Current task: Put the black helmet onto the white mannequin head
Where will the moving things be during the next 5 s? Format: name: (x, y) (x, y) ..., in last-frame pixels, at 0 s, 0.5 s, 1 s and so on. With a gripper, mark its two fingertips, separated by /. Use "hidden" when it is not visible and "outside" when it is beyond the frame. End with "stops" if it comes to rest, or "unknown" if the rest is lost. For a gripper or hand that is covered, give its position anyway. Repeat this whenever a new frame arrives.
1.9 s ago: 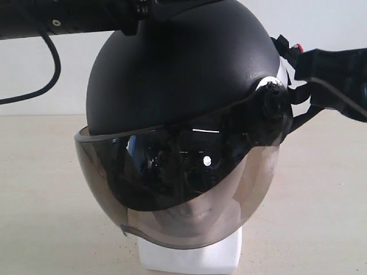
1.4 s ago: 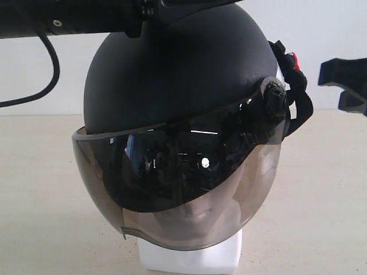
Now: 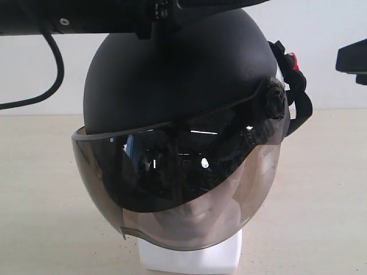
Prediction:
black helmet with tinted visor: (182, 124) (182, 124) (182, 124) (185, 123) (190, 123) stops
left gripper: (268, 0)/(261, 2) (268, 0)/(261, 2) (262, 3)/(255, 6) (242, 16)/(236, 25) (229, 25)/(223, 36) (227, 26)/(221, 37) (227, 26)/(221, 37) (226, 25)/(220, 36) (206, 19)/(199, 29) (129, 0)/(120, 1) outside
right gripper: (337, 62)/(338, 69) (294, 102)/(296, 111) (286, 114)/(288, 123) (288, 113)/(290, 121) (289, 122)/(291, 131) (289, 120)/(290, 129) (286, 116)/(288, 125) (286, 107)/(288, 120) (306, 72)/(309, 79) (330, 57)/(332, 65) (337, 63)/(339, 71)

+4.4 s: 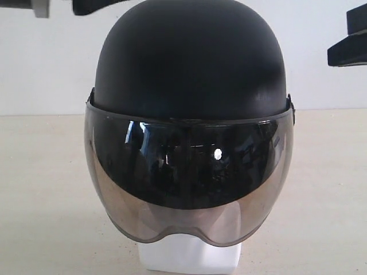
right gripper: (328, 56)/(330, 63) (337, 64)/(339, 72) (334, 62)/(337, 70) (326, 61)/(329, 70) (309, 28)/(312, 40) (278, 23)/(282, 36) (239, 49)/(246, 64) (201, 76)/(209, 92) (193, 98)/(203, 113) (198, 127)/(208, 143) (204, 162)/(213, 178)

